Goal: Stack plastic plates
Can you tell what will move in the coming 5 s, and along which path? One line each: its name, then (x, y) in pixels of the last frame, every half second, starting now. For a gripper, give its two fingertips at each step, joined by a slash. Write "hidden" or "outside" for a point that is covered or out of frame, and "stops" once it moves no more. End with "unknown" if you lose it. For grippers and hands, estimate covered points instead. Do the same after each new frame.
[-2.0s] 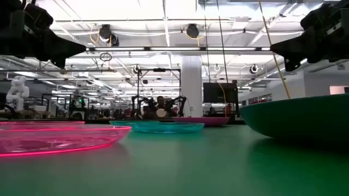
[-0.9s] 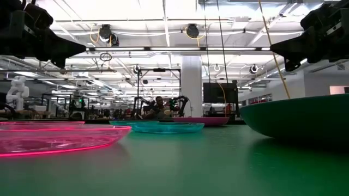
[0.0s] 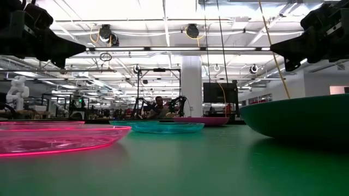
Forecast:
robot's left gripper: (84, 47)/(84, 47) (84, 47)/(84, 47) (84, 47)/(84, 47) (84, 47)/(84, 47) (85, 47)/(85, 47) (85, 47)/(85, 47) (85, 47)/(85, 47) (85, 47)/(85, 47) (85, 46)/(85, 46) (85, 47)/(85, 47) (85, 29)/(85, 29)
robot's right gripper: (274, 55)/(273, 55) (274, 55)/(273, 55) (274, 55)/(273, 55) (272, 56)/(271, 56) (272, 62)/(272, 62) (277, 48)/(277, 48) (264, 20)/(264, 20) outside outside outside (267, 47)/(267, 47)

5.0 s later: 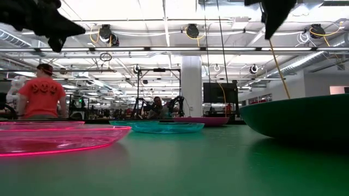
dark green plastic plate: hidden hidden hidden hidden hidden (274, 105) (275, 89) (270, 63) (271, 41) (276, 21) (294, 14)
robot's left gripper: (85, 29)/(85, 29) (103, 9)/(103, 9) (120, 18)/(120, 18) (129, 11)/(129, 11) (131, 15)/(131, 15) (131, 17)/(131, 17) (129, 24)/(129, 24) (127, 25)/(127, 25) (121, 29)/(121, 29) (120, 26)/(120, 26) (117, 27)/(117, 27)
robot's right gripper: (267, 47)/(267, 47) (288, 87)/(289, 87) (289, 110)/(291, 109) (283, 133)/(284, 129) (282, 137)/(283, 135) (284, 126)/(284, 126) (271, 84)/(271, 84) (266, 52)/(266, 52) (279, 14)/(279, 15) outside outside

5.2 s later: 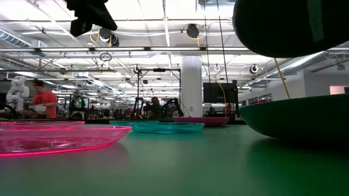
dark green plastic plate: (303, 12) (322, 32) (329, 62) hidden hidden hidden hidden hidden hidden hidden hidden
robot's left gripper: (117, 27)/(117, 27) (117, 26)/(117, 26) (117, 26)/(117, 26) (117, 26)/(117, 26) (117, 26)/(117, 26) (117, 25)/(117, 25) (117, 26)/(117, 26) (119, 29)/(119, 29) (119, 30)/(119, 30) (120, 42)/(120, 42) (124, 46)/(124, 46)
robot's right gripper: outside outside outside outside outside outside (316, 2)/(308, 4) (244, 38)/(242, 39) (215, 81)/(214, 81) (215, 114)/(211, 113) (212, 126)/(209, 124)

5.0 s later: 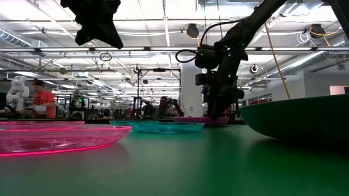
opaque magenta plastic plate: (201, 121) (201, 121) (207, 102) (226, 72) (257, 52) (282, 29) (306, 20) (319, 46) (328, 78) (330, 93) (330, 101)
robot's left gripper: (124, 46)/(124, 46) (125, 44)/(125, 44) (124, 43)/(124, 43) (112, 45)/(112, 45) (99, 33)/(99, 33) (87, 22)/(87, 22) (78, 13)/(78, 13) (74, 10)/(74, 10) (73, 18)/(73, 15) (74, 23)/(74, 21) (81, 33)/(82, 30)
robot's right gripper: (212, 126)/(209, 124) (211, 126)/(211, 126) (212, 103)/(212, 103) (231, 67)/(231, 67) (265, 37)/(265, 38) outside outside outside outside outside outside

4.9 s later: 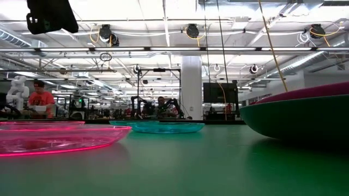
translucent teal plastic plate: (166, 128) (166, 128) (166, 128) (166, 128) (166, 128) (166, 128) (167, 128) (170, 122) (199, 70) (219, 18) (240, 3)
robot's left gripper: (77, 30)/(77, 28) (99, 32)/(100, 30) (116, 38)/(115, 37) (128, 95)/(119, 97) (138, 125)/(129, 129) (138, 131)/(129, 136) (140, 131)/(133, 135) (148, 119)/(148, 119) (183, 55)/(183, 55) outside outside

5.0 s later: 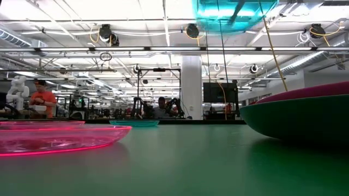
translucent teal plastic plate: (236, 2) (307, 20) (332, 60) hidden hidden hidden hidden hidden hidden hidden hidden
robot's left gripper: outside outside outside outside (331, 19)/(348, 2) outside (207, 21)/(217, 11) (162, 28)/(167, 22) (119, 33)/(122, 25) (74, 52)/(73, 51) (38, 61)/(40, 54)

